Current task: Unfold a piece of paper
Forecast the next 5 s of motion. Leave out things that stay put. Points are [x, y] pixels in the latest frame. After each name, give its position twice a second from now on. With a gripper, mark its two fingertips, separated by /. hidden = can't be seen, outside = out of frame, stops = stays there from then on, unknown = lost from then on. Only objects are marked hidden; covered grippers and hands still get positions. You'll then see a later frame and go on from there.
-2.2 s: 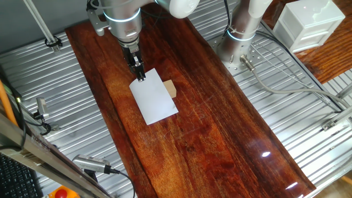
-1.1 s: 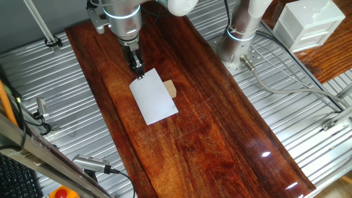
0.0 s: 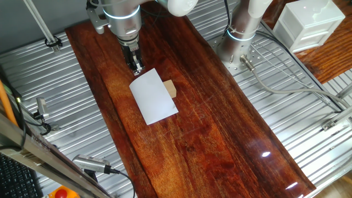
gripper: [136, 73]/[136, 73] [136, 73]/[136, 73] [136, 73]/[136, 73] [138, 72]/[138, 72] [138, 73]/[138, 73] [137, 74]/[137, 74] [142, 76]/[142, 76] [151, 81]/[151, 81] [151, 81]/[151, 81] [151, 80]/[151, 80] [152, 77]/[152, 77]

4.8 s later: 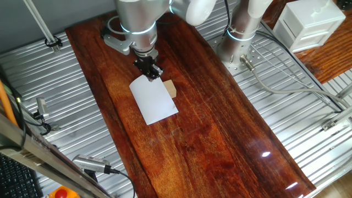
gripper: [151, 79]/[151, 79] [158, 70]/[158, 70] [159, 70]/[159, 70] [159, 70]/[159, 70] [164, 69]/[164, 69] [164, 73]/[164, 73] [165, 74]/[165, 74] [161, 76]/[161, 76] [153, 77]/[153, 77] [145, 81]/[145, 81] [145, 80]/[145, 80]

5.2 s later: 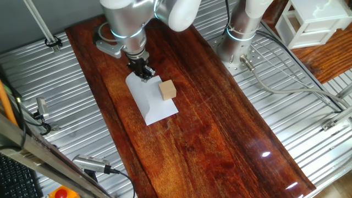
white sheet of paper: [151, 97] [151, 97] [148, 99] [146, 100] [145, 101] [145, 101] [144, 102] [139, 104] stops
gripper: [145, 81]/[145, 81] [145, 80]/[145, 80] [140, 83]/[140, 83] [130, 88]/[130, 88] [128, 90]/[128, 90] [128, 90]/[128, 90] [127, 90]/[127, 90] [118, 95]/[118, 95] [120, 94]/[120, 94] stops

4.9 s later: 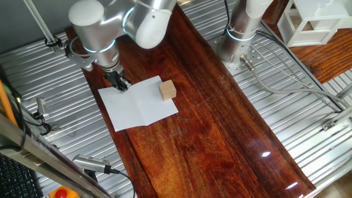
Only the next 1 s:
gripper: [122, 92]/[122, 92] [117, 97]/[117, 97] [117, 99]/[117, 99]

